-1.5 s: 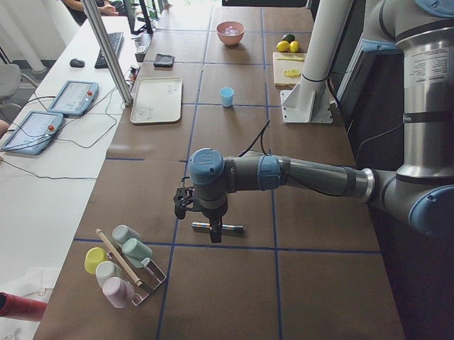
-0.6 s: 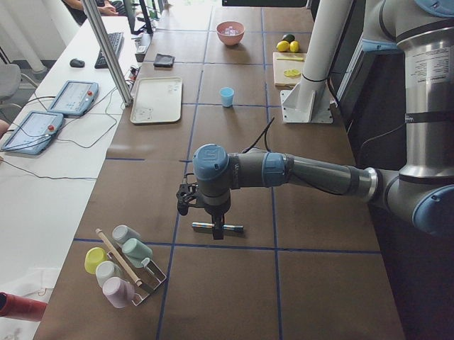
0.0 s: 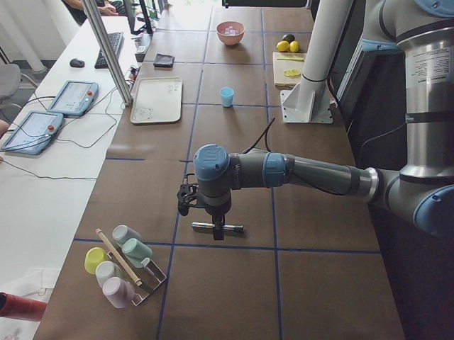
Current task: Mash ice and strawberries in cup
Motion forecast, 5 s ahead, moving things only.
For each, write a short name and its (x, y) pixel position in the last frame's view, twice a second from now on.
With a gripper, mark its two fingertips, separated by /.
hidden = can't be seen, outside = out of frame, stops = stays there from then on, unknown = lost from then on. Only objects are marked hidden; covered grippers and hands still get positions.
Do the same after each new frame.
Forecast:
clear ice cube: (232, 32) (232, 32) (232, 32) (232, 32) (232, 32) (232, 32) (232, 31) (230, 41) (229, 60) (228, 79) hidden
robot's right gripper: (226, 9)/(225, 4) (226, 18)/(227, 13) (229, 28)/(233, 23) (233, 33)/(237, 27) (231, 36)/(236, 30) (231, 36)/(235, 32) (231, 32)/(232, 31) (227, 34)/(229, 33) (228, 60)/(230, 59) (226, 88)/(228, 86) (226, 92)/(228, 90)

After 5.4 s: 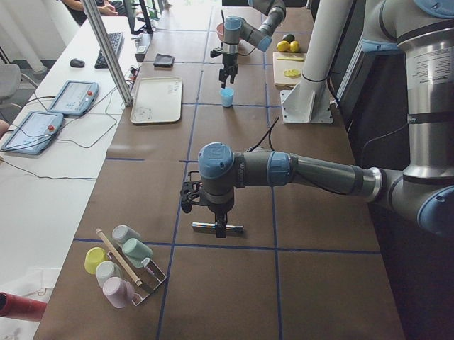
clear ice cube: hidden hidden (231, 31) (231, 31) (231, 31) (231, 31) (231, 31) (232, 30) (232, 32) (230, 54) (227, 76)
robot's right gripper: (223, 88)/(231, 83) (220, 56)/(226, 52) (226, 35)/(227, 29) (231, 30)/(229, 24) (232, 30)/(230, 24) (232, 31)/(230, 25) (231, 32)/(229, 27) (230, 30)/(229, 29) (232, 30)/(231, 28) (226, 46)/(227, 45) (225, 78)/(226, 77)

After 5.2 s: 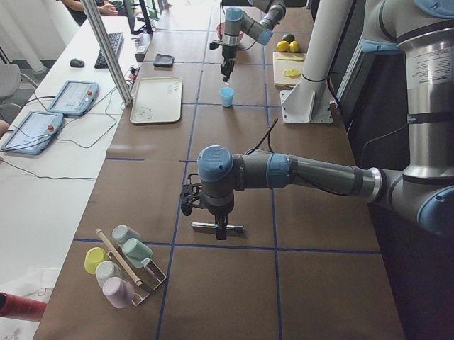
robot's right gripper: (225, 82)/(226, 81) (225, 86)/(227, 85) (222, 86)/(227, 83) (222, 59)/(227, 55) (226, 33)/(228, 27) (229, 31)/(230, 24) (229, 33)/(230, 25) (226, 34)/(228, 27) (226, 35)/(227, 28) (226, 33)/(226, 31) (228, 28)/(228, 26)

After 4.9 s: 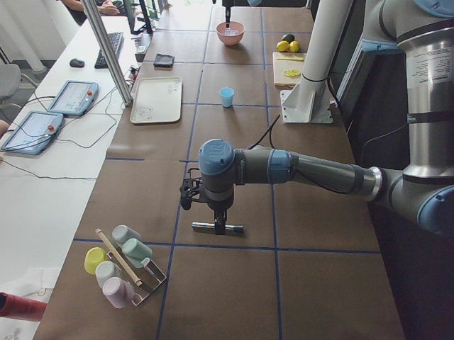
clear ice cube: (228, 28) (232, 41) (232, 56) (229, 72) (227, 86) hidden hidden hidden hidden hidden hidden
robot's left gripper: (222, 231)/(223, 206) (222, 231)/(223, 206) (222, 231)/(223, 205) (222, 230)/(223, 204) (222, 230)/(223, 204) (222, 227)/(224, 202) (224, 201)/(226, 179) (225, 187)/(226, 169) (223, 188)/(223, 172) stops
robot's right gripper: (227, 29)/(227, 27) (230, 35)/(231, 34) (233, 67)/(235, 66) (230, 84)/(232, 82) (226, 87)/(228, 86) (224, 85)/(229, 81) (218, 54)/(225, 51) (221, 31)/(225, 27) (222, 18)/(224, 14) stops

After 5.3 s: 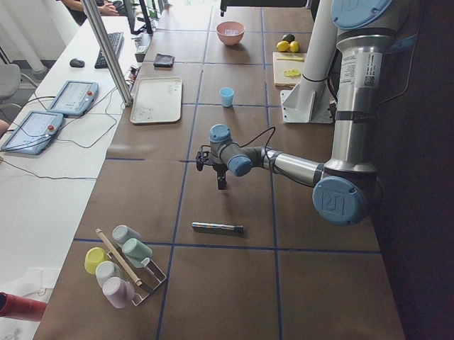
robot's left gripper: (222, 189)/(223, 175) (222, 183)/(222, 178) (215, 142)/(214, 137) (222, 96)/(220, 91) (228, 89)/(227, 84) (228, 90)/(226, 85) (228, 93)/(225, 81) (224, 99)/(221, 85) (214, 139)/(215, 124) (204, 192)/(207, 176) (204, 225)/(205, 208)

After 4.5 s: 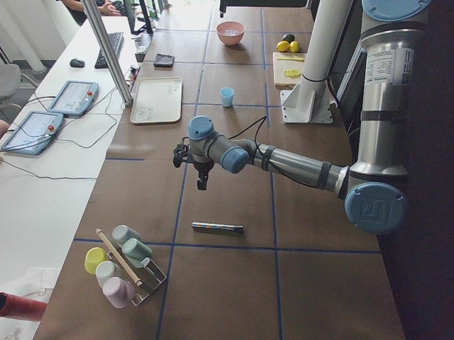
steel muddler with black tip: (218, 227) (218, 227) (218, 227) (218, 227) (218, 227) (218, 227) (218, 227) (218, 226) (216, 201) (211, 145) (214, 109)
robot's left gripper: (204, 189)/(207, 173) (203, 224)/(205, 207) (205, 234)/(206, 217) (204, 235)/(205, 219) (206, 232)/(207, 217) (208, 233)/(210, 217) (210, 234)/(211, 220) (211, 232)/(211, 224) (210, 209)/(211, 203) (201, 146)/(203, 140) (211, 96)/(214, 92)

